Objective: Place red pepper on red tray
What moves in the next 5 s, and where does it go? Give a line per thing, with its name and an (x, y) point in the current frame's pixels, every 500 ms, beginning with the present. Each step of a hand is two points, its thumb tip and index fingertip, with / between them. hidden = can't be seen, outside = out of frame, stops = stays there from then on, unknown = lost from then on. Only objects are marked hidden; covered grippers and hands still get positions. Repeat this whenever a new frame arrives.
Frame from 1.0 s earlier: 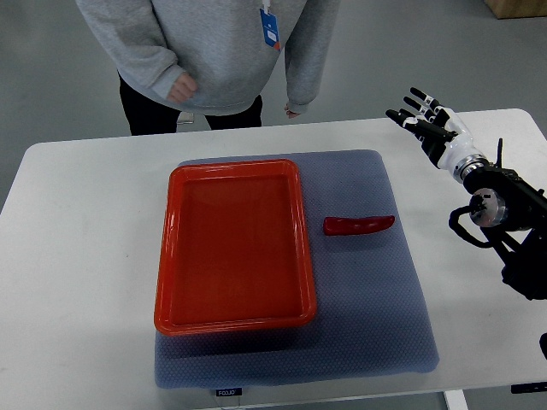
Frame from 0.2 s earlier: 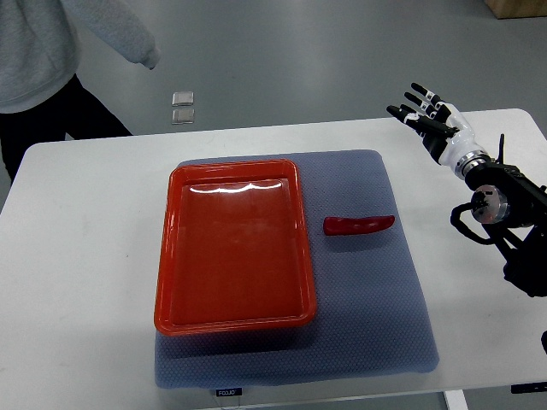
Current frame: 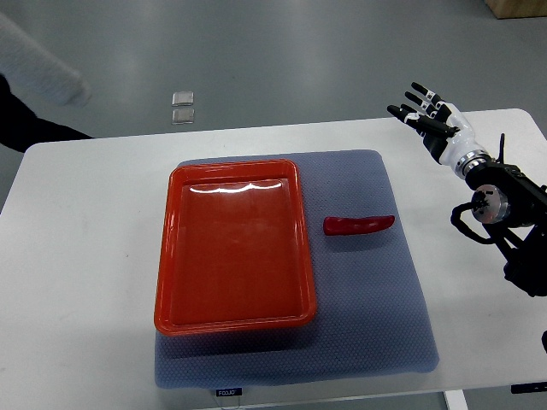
red pepper: (358, 225) (358, 225) (358, 225) (358, 225) (358, 225) (358, 225) (358, 226) (358, 226) (347, 217) (298, 188) (227, 226)
white and black robot hand: (407, 121)/(388, 108) (411, 117)/(392, 105) (412, 103)/(390, 91) (348, 158)/(327, 103) (356, 223)/(313, 175) (357, 243)/(313, 203) (356, 244)/(323, 217) (356, 239)/(329, 220) (347, 228)/(326, 214) (302, 199)/(279, 185) (234, 234)/(209, 224)

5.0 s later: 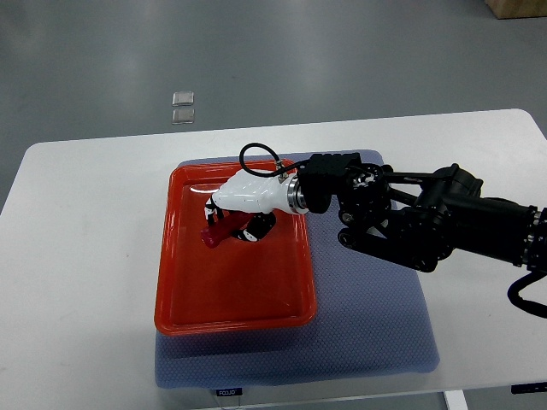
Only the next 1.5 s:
red pepper: (227, 226) (238, 238) stops
white and black robot hand: (234, 234)/(209, 224) (244, 248)/(205, 231) (279, 188)/(257, 153) (306, 140)/(298, 91)

